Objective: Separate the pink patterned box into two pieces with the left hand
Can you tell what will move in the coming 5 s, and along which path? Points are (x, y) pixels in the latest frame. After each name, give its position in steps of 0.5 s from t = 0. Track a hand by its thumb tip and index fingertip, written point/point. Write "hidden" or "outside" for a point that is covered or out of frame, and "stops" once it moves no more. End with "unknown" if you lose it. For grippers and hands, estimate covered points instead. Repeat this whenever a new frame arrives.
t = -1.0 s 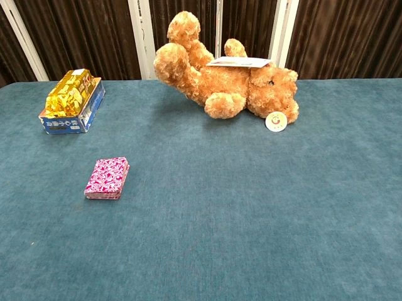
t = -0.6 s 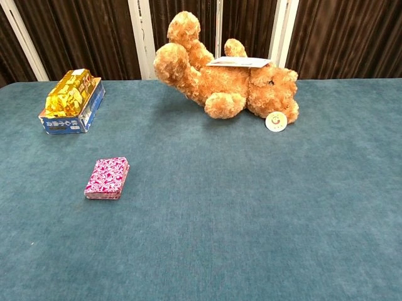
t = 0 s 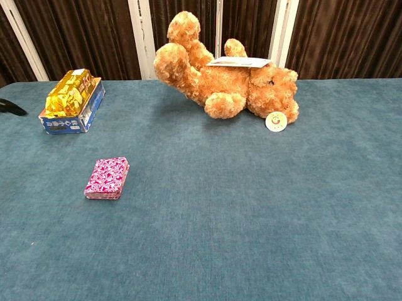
thick stack of pink patterned cards: (107, 177) (107, 177) (107, 177) (110, 175) (105, 168) (60, 170) (47, 188) stops
thin stack of pink patterned cards: (108, 180) (108, 180) (108, 180) (109, 179) (114, 178) stops
five-fingered robot hand: (0, 163)/(26, 114) (84, 198)/(110, 152) (90, 196)/(113, 151) (99, 197)/(119, 156) (94, 189)/(114, 148) (49, 193)/(73, 150) (34, 208)/(62, 163) (45, 201)/(75, 149) (76, 201)/(103, 154) (100, 199)/(121, 158) (104, 199)/(123, 159)

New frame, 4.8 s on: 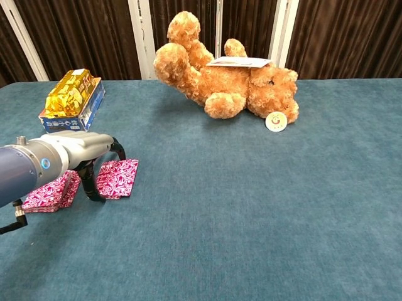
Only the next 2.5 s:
thin stack of pink patterned cards: (116, 178) (116, 176) (122, 177) (150, 186) (164, 188) (166, 188)
five-fingered robot hand: (104, 200)/(123, 160) (103, 198)/(123, 158) (107, 199)/(129, 158) (134, 209)/(158, 165) (145, 212)/(169, 155) (83, 190)/(117, 119)

